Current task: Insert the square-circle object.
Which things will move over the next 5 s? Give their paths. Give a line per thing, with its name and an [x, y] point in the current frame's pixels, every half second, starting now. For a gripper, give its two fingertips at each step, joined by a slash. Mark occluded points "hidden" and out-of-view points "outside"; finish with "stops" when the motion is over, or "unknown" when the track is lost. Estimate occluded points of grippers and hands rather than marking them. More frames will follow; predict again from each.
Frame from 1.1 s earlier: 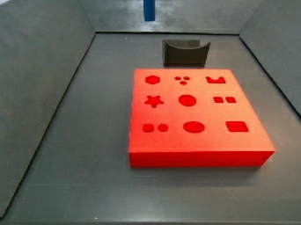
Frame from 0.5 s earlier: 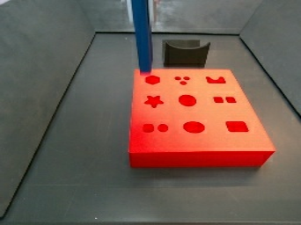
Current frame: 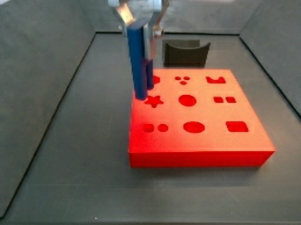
blue square-circle peg: [141, 58] [138, 70] [140, 70] [141, 70] [143, 74] [149, 90] [162, 95] [170, 94] [164, 100] [159, 103] [159, 99]
gripper: [154, 59]/[130, 54] [148, 72]/[131, 63] [143, 75]/[134, 63] [140, 75]/[139, 62] [142, 80]/[143, 66] [149, 98]/[150, 81] [165, 102]/[163, 85] [172, 102]/[169, 85] [166, 108]/[164, 92] [160, 110]/[159, 93] [160, 106]/[159, 91]

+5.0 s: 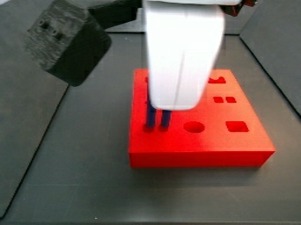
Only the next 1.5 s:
blue square-circle peg: [159, 99] [157, 103] [156, 112] [155, 123]
gripper: [160, 106]/[159, 91] [158, 110]/[157, 94] [156, 119]/[156, 103] [155, 131]/[155, 115]

